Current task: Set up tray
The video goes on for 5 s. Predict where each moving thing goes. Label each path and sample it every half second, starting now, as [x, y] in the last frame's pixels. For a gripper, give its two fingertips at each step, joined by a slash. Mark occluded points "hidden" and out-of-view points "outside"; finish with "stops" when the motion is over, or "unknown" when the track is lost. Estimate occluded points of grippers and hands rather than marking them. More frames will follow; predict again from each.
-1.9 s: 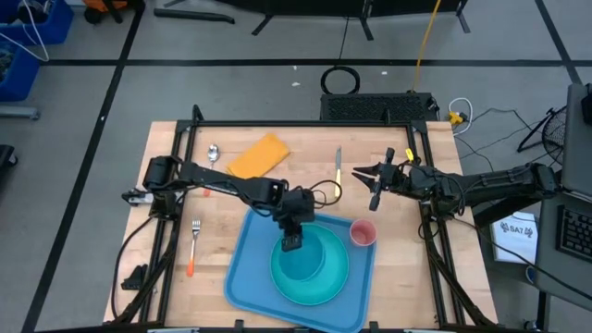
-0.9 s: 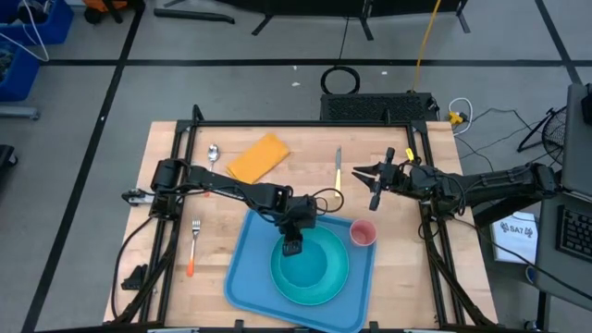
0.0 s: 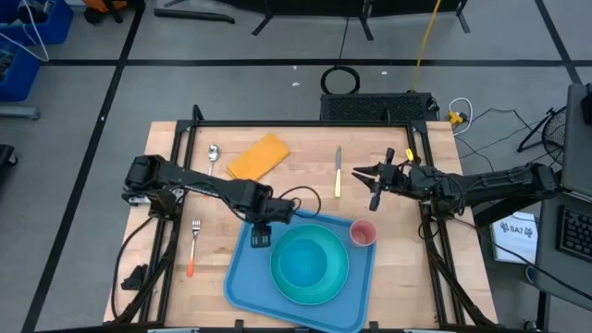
teal bowl: [303, 263] [303, 263] [303, 263] [306, 264] [309, 265] [313, 269] [317, 272] [320, 275] stops
green plate: [309, 265] [309, 265] [309, 265] [312, 266] [315, 267] [319, 270] [322, 273] [325, 276] stops
robot's left gripper: [263, 217]/[264, 230] [258, 238]/[258, 239] [273, 225]/[273, 225] [281, 232]/[281, 232] [285, 238]/[285, 238] [290, 241]/[290, 241] [293, 244]/[293, 244] [295, 247]/[295, 247] [288, 235]/[288, 235] [266, 231]/[266, 231] [264, 234]/[264, 234]

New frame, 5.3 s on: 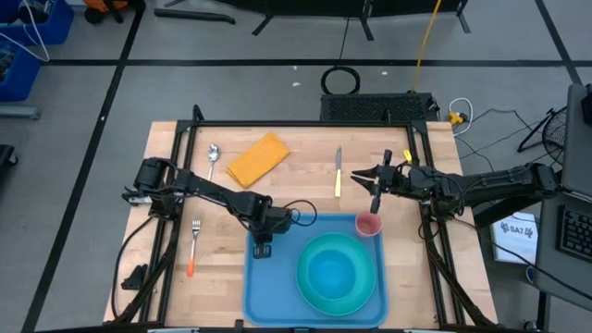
robot's left gripper: [265, 244]/[265, 244] [269, 236]/[269, 236] [263, 190]/[263, 190] [254, 185]/[254, 186] [252, 183]/[254, 190] [247, 181]/[249, 190] [247, 181]/[249, 191] [248, 184]/[252, 192] [246, 179]/[249, 187] [246, 182]/[249, 191] [247, 187]/[247, 189]
robot's right gripper: [351, 176]/[352, 173] [351, 176]/[352, 173] [351, 175]/[352, 172] [351, 172]/[352, 169] [352, 167]/[353, 164] stops

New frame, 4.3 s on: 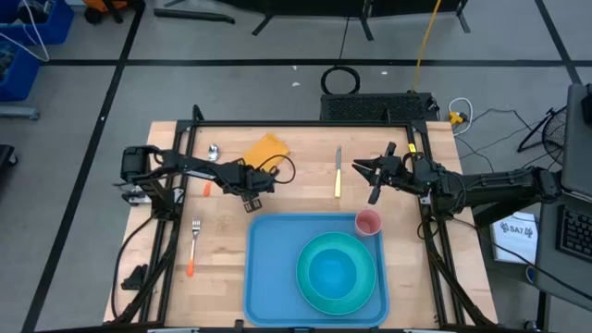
folded yellow napkin: [258, 160] [259, 161] [260, 162] [261, 163] [261, 191] [261, 220] [265, 244] [270, 268] [275, 283] stops
robot's left gripper: [247, 180]/[250, 189] [245, 181]/[248, 189] [246, 187]/[247, 187] [251, 183]/[251, 184] [250, 205]/[250, 206] [260, 233]/[260, 234] [263, 259]/[263, 259] [270, 286]/[270, 286] [281, 294]/[279, 298] [279, 268]/[279, 268] [279, 258]/[279, 259]

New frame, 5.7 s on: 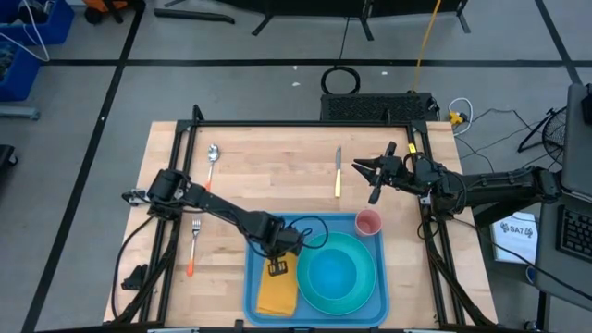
robot's left gripper: [280, 249]/[280, 249] [273, 251]/[273, 251] [264, 247]/[264, 247] [266, 243]/[266, 243] [258, 185]/[258, 185] [212, 197]/[212, 197] [197, 235]/[197, 235] [189, 240]/[194, 241] [192, 246]/[200, 246] [188, 247]/[196, 248] [199, 247]/[199, 247]

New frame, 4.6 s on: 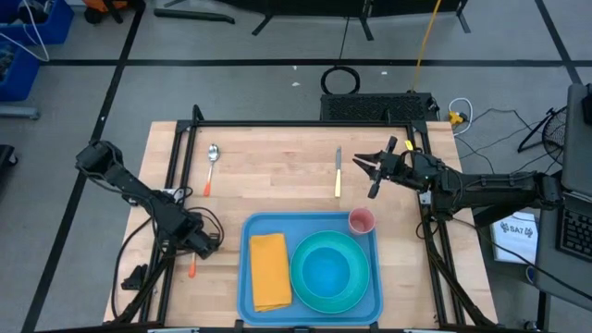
orange-handled fork: [195, 249] [204, 246] [244, 255] [258, 263] [267, 265] [265, 271] stops
robot's left gripper: [190, 247]/[196, 248] [203, 246]/[204, 246] [246, 256]/[246, 256] [260, 262]/[260, 263] [268, 262]/[269, 262] [263, 270]/[264, 270] [260, 272]/[261, 272] [262, 271]/[269, 271] [242, 243]/[250, 244] [206, 186]/[212, 187] [216, 164]/[217, 164]

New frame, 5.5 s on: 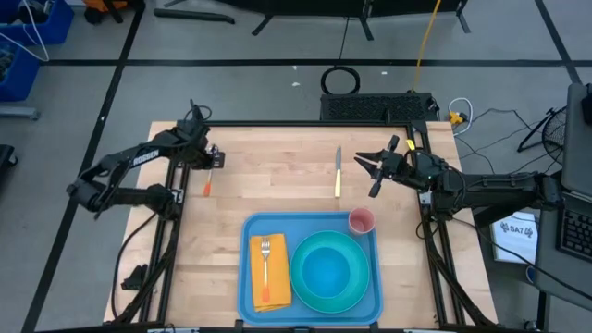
orange-handled spoon: [210, 170] [210, 170] [213, 173] [230, 188] [246, 203] [269, 238] [276, 260] [278, 265] [278, 266] [276, 267] [273, 269]
robot's left gripper: [210, 168]/[213, 168] [207, 168]/[212, 168] [209, 171]/[214, 172] [216, 180]/[217, 180] [249, 203]/[249, 203] [276, 240]/[276, 240] [280, 261]/[281, 261] [280, 265]/[280, 265] [281, 263]/[281, 263] [278, 264]/[278, 264] [275, 266]/[276, 266]

